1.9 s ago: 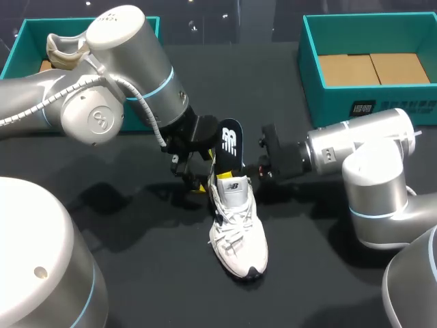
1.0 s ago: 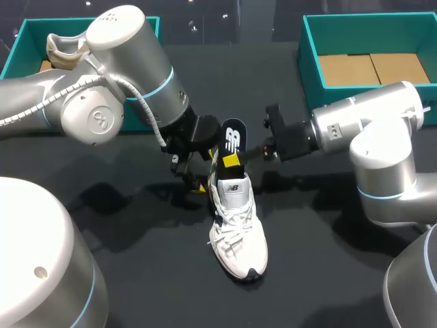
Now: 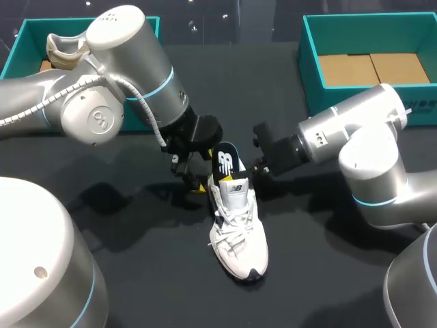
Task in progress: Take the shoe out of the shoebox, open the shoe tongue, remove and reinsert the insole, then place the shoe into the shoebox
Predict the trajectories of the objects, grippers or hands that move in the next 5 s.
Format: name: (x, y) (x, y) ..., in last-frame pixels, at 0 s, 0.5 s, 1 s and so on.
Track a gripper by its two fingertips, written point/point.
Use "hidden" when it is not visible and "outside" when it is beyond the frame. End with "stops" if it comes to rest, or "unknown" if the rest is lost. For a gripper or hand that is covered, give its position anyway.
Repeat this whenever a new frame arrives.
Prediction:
black insole: (229, 188) (230, 187) (230, 190) (230, 195) (230, 200) (231, 199) (232, 203) (233, 208) stops
robot's right gripper: (220, 188)/(220, 188) (219, 177)/(223, 175) (223, 165)/(225, 164) (223, 175)/(223, 175) (222, 183)/(223, 183) (221, 169)/(224, 167) (222, 178)/(223, 178) (220, 188)/(221, 188) (217, 176)/(222, 175) (220, 173)/(221, 173) (219, 187)/(220, 187)

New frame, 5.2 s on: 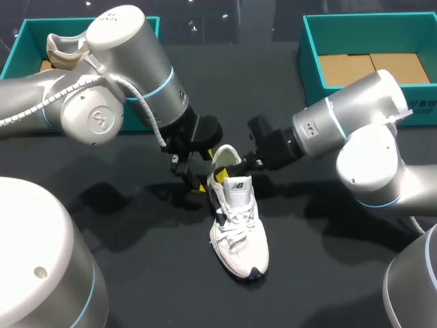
robot's left gripper: (208, 163)/(201, 192) (206, 159)/(200, 188) (200, 153)/(193, 181) (184, 142)/(176, 170) (178, 136)/(168, 164) (157, 122)/(140, 149) (138, 105)/(116, 129) (128, 94)/(104, 118) stops
robot's right gripper: (217, 182)/(220, 182) (218, 172)/(226, 170) (225, 167)/(237, 166) (242, 164)/(253, 164) (250, 161)/(259, 161) (272, 157)/(283, 158) (284, 141)/(292, 142) (268, 135)/(268, 135) (252, 137)/(252, 137) (243, 144)/(244, 144) (235, 148)/(235, 148)

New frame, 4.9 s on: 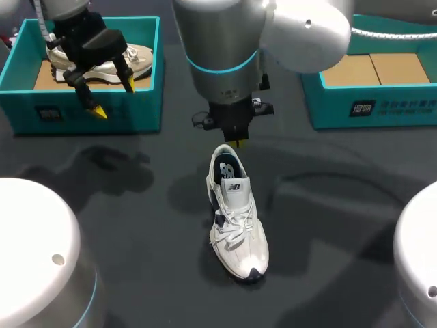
robot's right gripper: (236, 145)/(236, 145) (230, 150)/(230, 150) (225, 156)/(225, 156) (227, 159)/(227, 159) (228, 171)/(228, 171) (226, 169)/(226, 169) (228, 175)/(228, 175) (223, 173)/(223, 173) (221, 173)/(221, 173) (221, 185)/(222, 185) (224, 180)/(224, 180)

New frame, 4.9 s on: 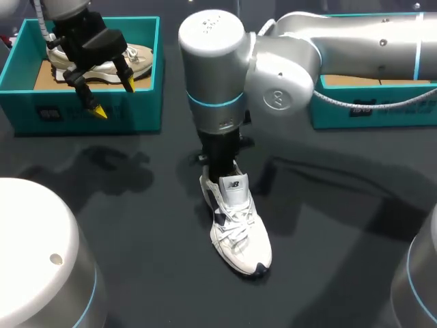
robot's right gripper: (222, 181)/(222, 181) (226, 185)/(228, 185) (218, 192)/(232, 187) (209, 196)/(241, 184) (209, 195)/(244, 182) (211, 197)/(247, 184) (213, 206)/(252, 194) (220, 228)/(262, 218) (238, 213)/(250, 210) (229, 199)/(240, 195) (226, 197)/(235, 194)

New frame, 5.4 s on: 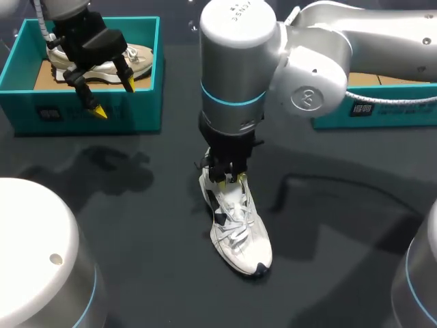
robot's right gripper: (221, 186)/(232, 182) (220, 182)/(230, 177) (205, 167)/(226, 141) (204, 169)/(214, 135) (210, 163)/(206, 127) (211, 162)/(204, 130) (211, 170)/(204, 139) (215, 173)/(206, 143) (218, 177)/(210, 152) (215, 171)/(212, 160) (217, 168)/(216, 160)

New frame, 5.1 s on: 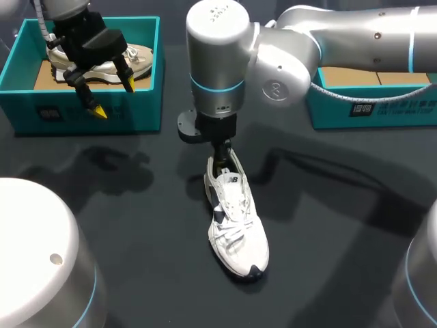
white sneaker: (236, 217) (242, 204) (265, 172) (280, 153) (302, 131) (368, 79) (421, 45) (436, 34) (436, 32) (436, 30) (430, 25)
black insole: (233, 214) (240, 201) hidden hidden hidden hidden hidden hidden hidden hidden hidden
robot's right gripper: (220, 165)/(218, 158) (227, 152)/(225, 144) (256, 114)/(254, 107) (265, 96)/(263, 88) (282, 78)/(281, 71) (342, 28)/(339, 21) outside outside outside outside outside

